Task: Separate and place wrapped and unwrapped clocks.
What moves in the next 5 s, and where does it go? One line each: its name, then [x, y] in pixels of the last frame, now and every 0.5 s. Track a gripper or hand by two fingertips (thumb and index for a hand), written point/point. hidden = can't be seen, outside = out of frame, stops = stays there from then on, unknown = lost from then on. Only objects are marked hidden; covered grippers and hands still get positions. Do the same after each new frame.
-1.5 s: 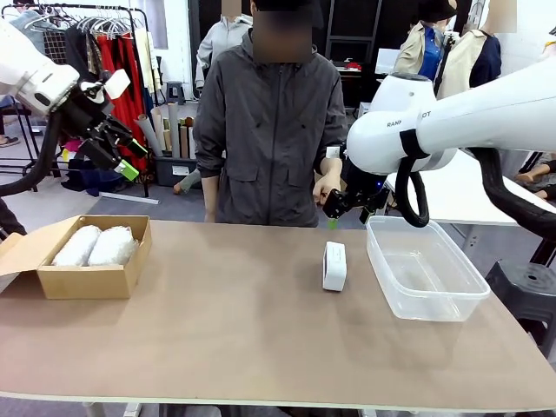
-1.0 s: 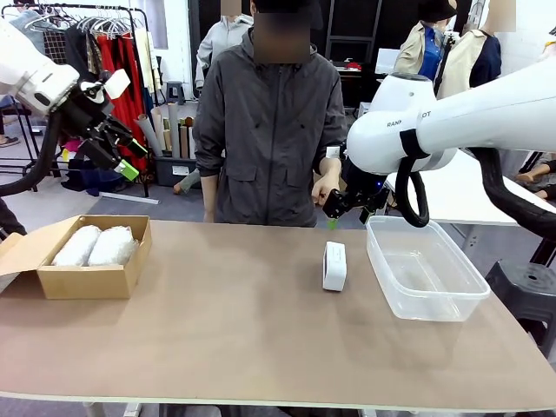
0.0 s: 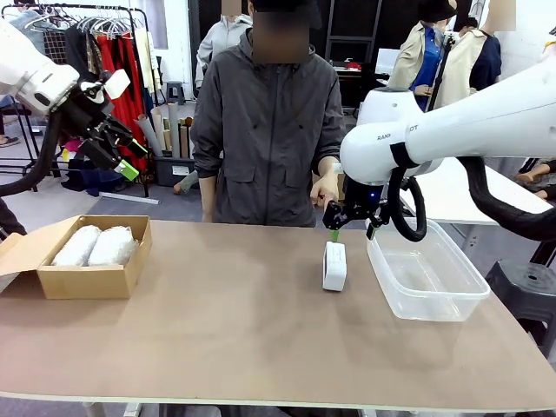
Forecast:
white digital clock: [334, 266] [334, 266] [334, 266] [334, 266] [334, 266] [335, 266] [335, 265] [334, 257] [334, 234] [334, 200] [334, 173]
hand on the right: [313, 201]/[326, 210] [314, 201]/[326, 211] [315, 202]/[327, 212] [315, 203]/[328, 214] [314, 203]/[327, 217] [313, 202]/[327, 219] [310, 207]/[321, 219] [307, 213]/[314, 219] outside outside outside
robot's right gripper: [368, 238]/[334, 239] [360, 250]/[324, 248] [356, 256]/[322, 252] [356, 255]/[321, 252] [354, 261]/[320, 255] [350, 267]/[322, 263] [345, 268]/[327, 265] [342, 258]/[324, 256] [344, 238]/[324, 236] [345, 202]/[324, 201] [346, 169]/[324, 167]

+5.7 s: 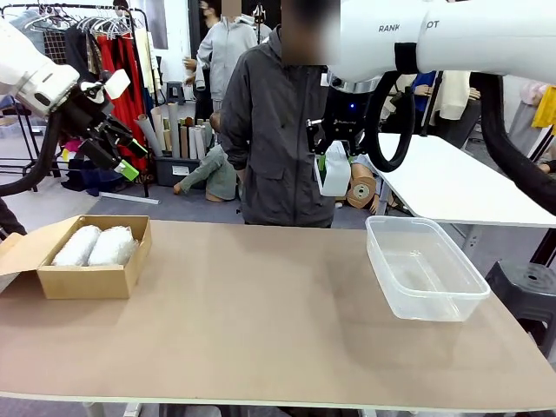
white digital clock: [333, 169] [333, 169] [333, 169] [349, 172] [380, 185] [418, 220] [424, 230] [422, 233] [416, 234] [417, 239] [418, 245]
robot's right gripper: [345, 169]/[323, 167] [345, 169]/[323, 167] [345, 169]/[323, 167] [351, 170]/[330, 170] [393, 181]/[373, 183] [431, 223]/[411, 224] [436, 229]/[416, 229] [434, 231]/[413, 231] [425, 231]/[406, 230] [423, 236]/[404, 235] [425, 243]/[406, 242]

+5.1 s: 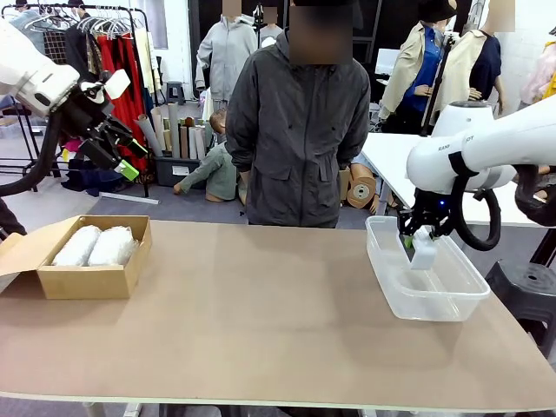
white digital clock: [419, 247] [423, 264] [424, 269] stops
robot's right gripper: [427, 246]/[408, 245] [432, 262]/[414, 261] [433, 269]/[414, 267] [436, 268]/[411, 267] [441, 258]/[407, 256] [446, 237]/[411, 235] [447, 224]/[411, 222] [447, 226]/[411, 224] [446, 226]/[411, 224] [426, 211]/[396, 214] [410, 192]/[386, 198]

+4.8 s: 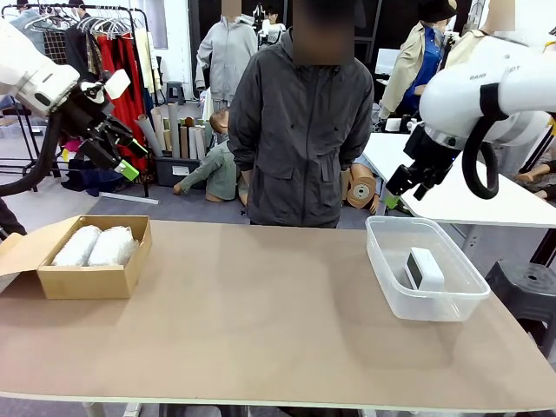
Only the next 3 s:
robot's right gripper: [416, 199]/[389, 204] [399, 179]/[382, 187] [397, 169]/[396, 181] [396, 165]/[396, 178] [389, 172]/[396, 191] [382, 163]/[393, 184] [386, 165]/[396, 182]

